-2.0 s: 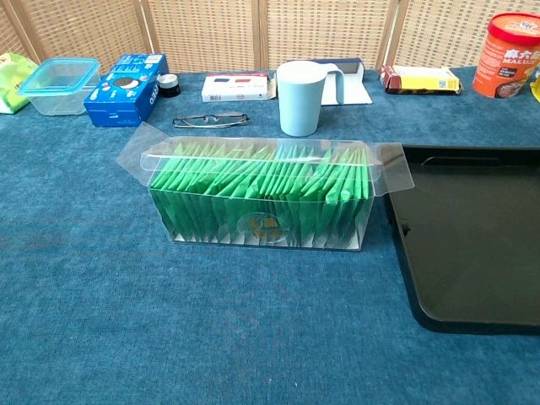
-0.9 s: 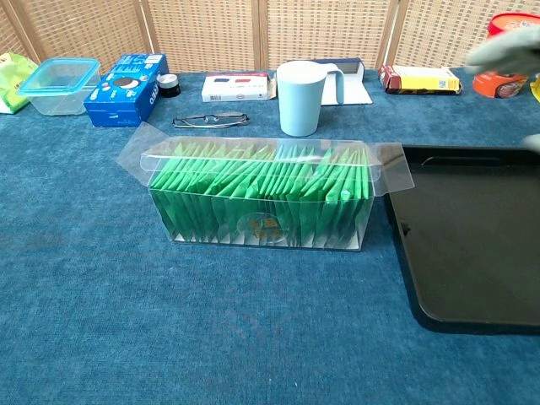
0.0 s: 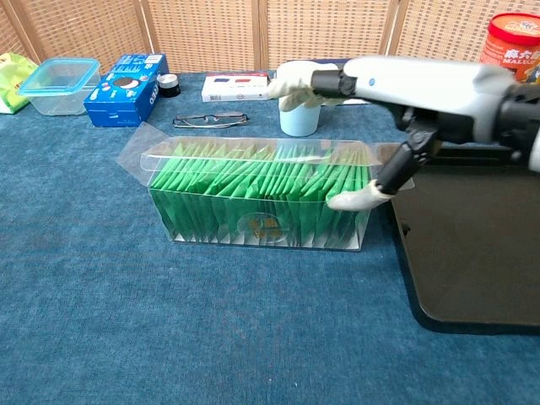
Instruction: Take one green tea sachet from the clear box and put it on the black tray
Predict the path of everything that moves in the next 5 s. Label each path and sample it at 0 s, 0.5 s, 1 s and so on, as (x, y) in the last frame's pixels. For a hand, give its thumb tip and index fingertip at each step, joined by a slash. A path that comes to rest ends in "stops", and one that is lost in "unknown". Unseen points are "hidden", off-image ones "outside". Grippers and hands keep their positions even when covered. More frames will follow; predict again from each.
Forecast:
clear plastic tea box: (264, 190) (264, 190) (263, 189) (266, 182) (266, 173) (267, 161) (271, 159) (275, 161) stops
five-fingered robot hand: (330, 203)/(268, 93) (300, 208)/(249, 106) (310, 181)/(267, 94) (313, 141)/(279, 83) (314, 109)/(287, 83) (317, 79)/(301, 101) (321, 71)/(304, 90) (328, 75)/(297, 62) (329, 90)/(298, 34) (327, 111)/(295, 40) (329, 160)/(287, 104)

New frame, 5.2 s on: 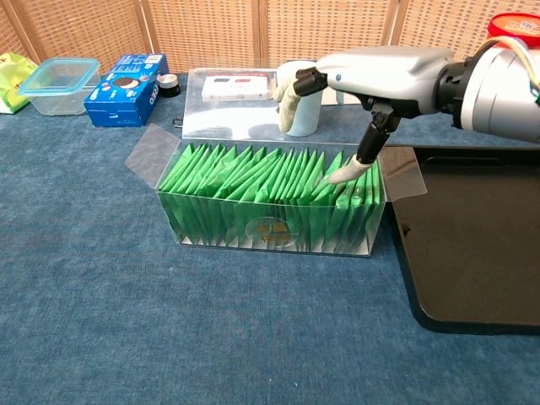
green tea sachet: (323, 202) (323, 202) (320, 202) (321, 198) (321, 191) (316, 183) (315, 178) (314, 175) (313, 168) (314, 161) (315, 158)
green tea sachet: (331, 203) (331, 203) (328, 204) (330, 200) (331, 196) (326, 191) (324, 187) (324, 186) (323, 184) stops
five-fingered robot hand: (330, 180)/(284, 130) (331, 189)/(288, 143) (321, 195)/(278, 151) (320, 191)/(279, 149) (317, 179)/(286, 147) (308, 164)/(289, 146) (307, 152)/(298, 144) (306, 148)/(302, 142) (306, 140)/(303, 134) (309, 131)/(308, 125) (311, 130)/(305, 126)

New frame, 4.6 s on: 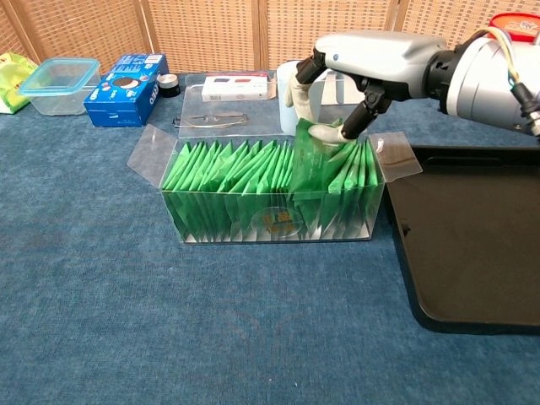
green tea sachet: (315, 160) (315, 158) (315, 149) (316, 142) (320, 133) (329, 108) (361, 81) (410, 65) (482, 90) (506, 166) (493, 200)
green tea sachet: (323, 181) (323, 181) (323, 177) (323, 174) (324, 170) (328, 156) (335, 142) stops
five-fingered robot hand: (310, 130)/(309, 124) (311, 130)/(305, 127) (315, 120)/(306, 118) (317, 110)/(307, 109) (319, 98)/(311, 96) (331, 72)/(321, 68) (368, 40)/(357, 36) (419, 21)/(408, 18) (491, 44)/(480, 44) (538, 83)/(528, 76) outside

